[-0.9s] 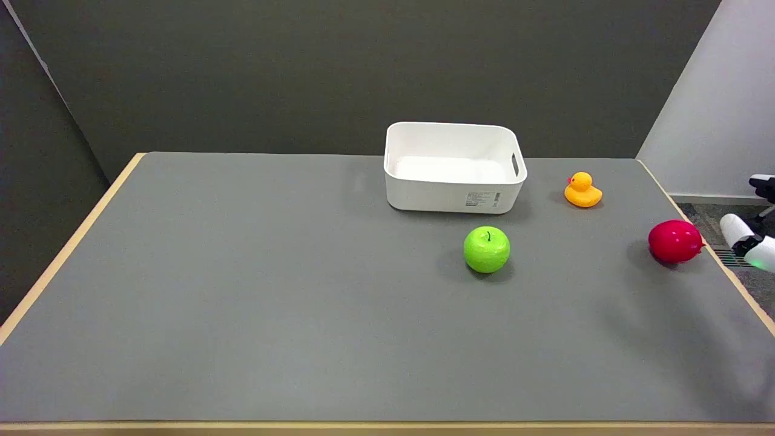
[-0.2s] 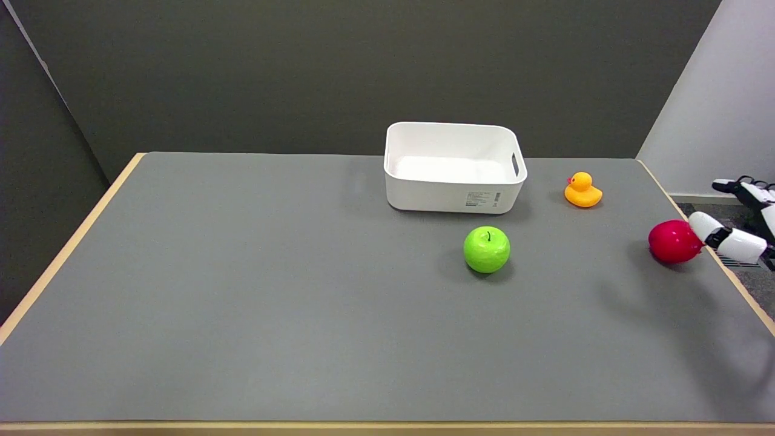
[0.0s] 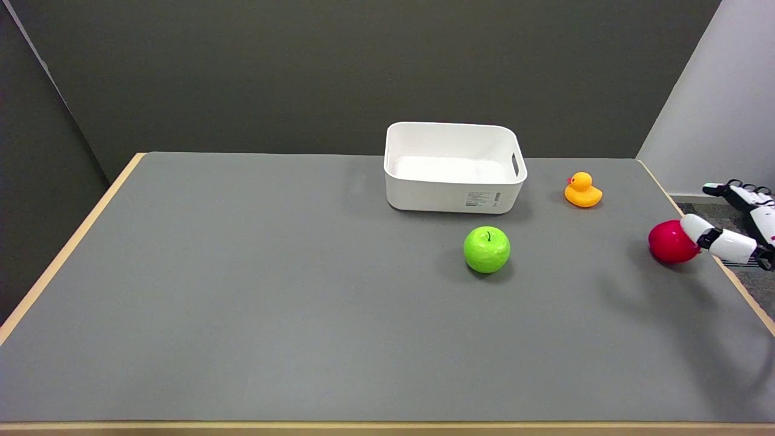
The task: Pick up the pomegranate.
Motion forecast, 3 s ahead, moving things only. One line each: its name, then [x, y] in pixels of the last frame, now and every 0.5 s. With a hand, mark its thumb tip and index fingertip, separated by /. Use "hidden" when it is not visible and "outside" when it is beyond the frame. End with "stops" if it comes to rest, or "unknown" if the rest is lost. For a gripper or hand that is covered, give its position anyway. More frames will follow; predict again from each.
red pomegranate: [674, 241] [674, 241] [674, 241] [671, 242] [664, 243] [656, 234] [642, 186]
robot hand: [684, 218]/[704, 188] [671, 227]/[688, 198] [658, 234]/[673, 207] [649, 245]/[660, 212] [644, 259]/[649, 217] [629, 252]/[643, 210] [610, 209]/[633, 159]

